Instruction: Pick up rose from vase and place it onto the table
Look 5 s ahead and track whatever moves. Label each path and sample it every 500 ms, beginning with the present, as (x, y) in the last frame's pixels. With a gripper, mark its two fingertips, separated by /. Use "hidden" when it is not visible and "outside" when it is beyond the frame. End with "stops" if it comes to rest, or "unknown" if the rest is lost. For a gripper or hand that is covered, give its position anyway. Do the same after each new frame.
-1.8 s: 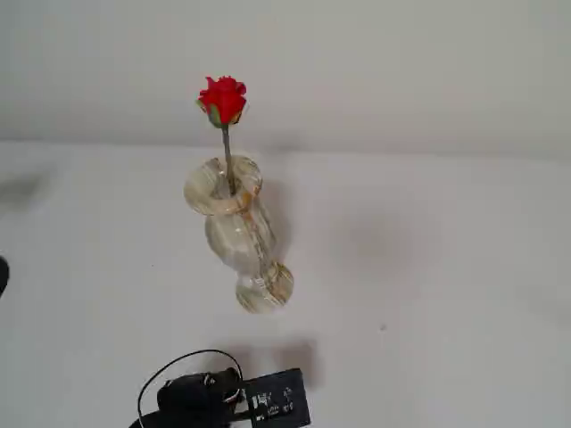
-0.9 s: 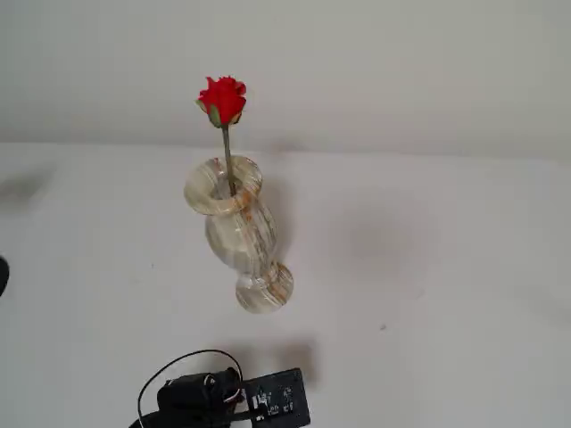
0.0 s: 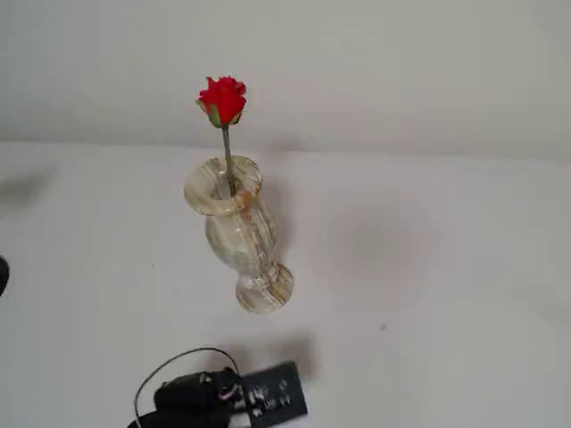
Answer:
red rose with green stem: (228, 156) (228, 156) (228, 156) (228, 156) (241, 159) (251, 143) (314, 171) (383, 248) (345, 321) (350, 329) (355, 337)
black robot gripper: (217, 407)/(214, 391) (203, 361)/(182, 349) (170, 230)/(127, 223) (215, 146)/(161, 143) (248, 138)/(217, 135) (273, 114)/(251, 109) (360, 120)/(335, 114) (450, 175)/(424, 169) (379, 272)/(358, 266) (388, 281)/(355, 272) (397, 290)/(352, 277)

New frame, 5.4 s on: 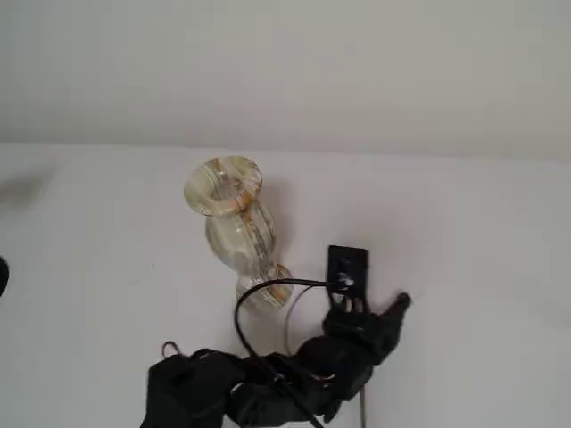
red rose with green stem: (359, 343) (374, 335) (384, 333) stops
black robot gripper: (404, 298)/(350, 282) (413, 297)/(362, 277) (397, 293)/(352, 256) (346, 300)/(325, 254) (284, 315)/(281, 276) (254, 339)/(252, 309) (243, 372)/(242, 348) (232, 406)/(232, 387) (227, 419)/(227, 403) stops

